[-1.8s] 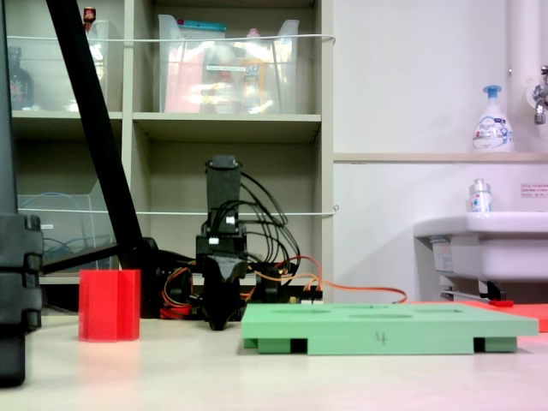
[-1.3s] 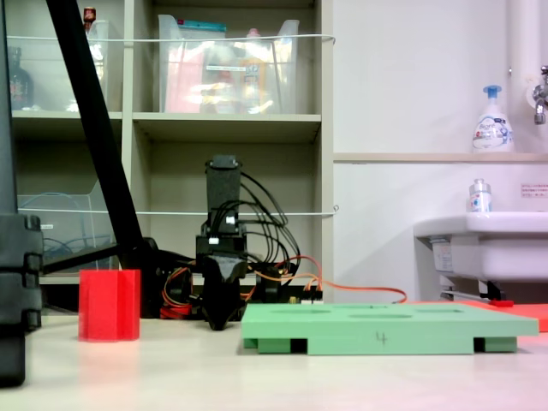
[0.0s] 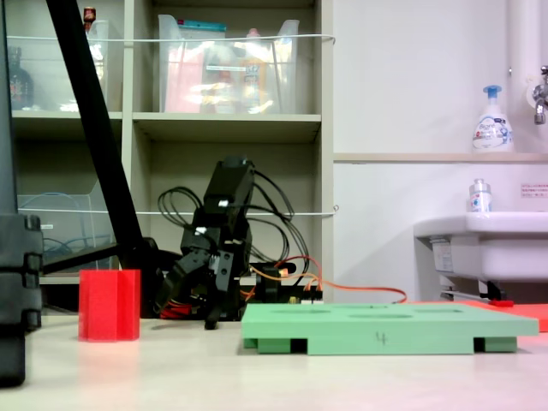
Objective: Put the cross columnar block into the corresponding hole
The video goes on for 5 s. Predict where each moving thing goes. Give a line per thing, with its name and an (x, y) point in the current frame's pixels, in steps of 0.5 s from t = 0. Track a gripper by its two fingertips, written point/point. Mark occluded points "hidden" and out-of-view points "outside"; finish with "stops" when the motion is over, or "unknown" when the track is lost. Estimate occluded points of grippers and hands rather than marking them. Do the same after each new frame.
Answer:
red cross-shaped block: (110, 306) (110, 306) (109, 306) (108, 306) (105, 304) (109, 295) (154, 281) (248, 266) (331, 255) (344, 265) (358, 272)
gripper: (199, 348)/(214, 333) (186, 259)/(210, 244) (166, 253)/(177, 248) (156, 270)/(161, 277) (154, 287)/(154, 294) (156, 284)/(156, 294) (175, 249)/(192, 247) (254, 231)/(310, 227) (286, 244)/(338, 246) (296, 252)/(348, 254) (312, 256)/(364, 257)

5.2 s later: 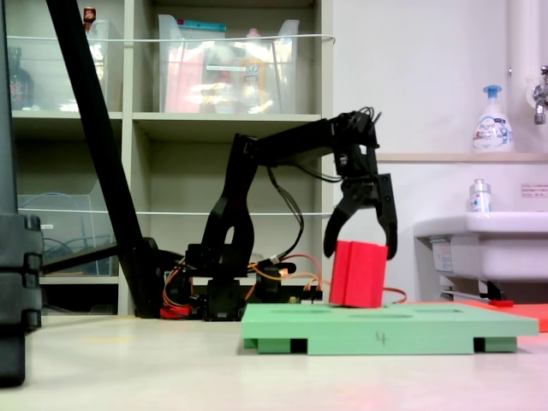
red cross-shaped block: (358, 275) (365, 281) (365, 292) (363, 299) stops
gripper: (312, 260)/(364, 262) (318, 266)/(370, 267) (321, 277)/(373, 279) (311, 285)/(368, 289) (293, 226)/(366, 212) (230, 259)/(260, 227) (228, 366)/(235, 333) (229, 367)/(234, 339) stops

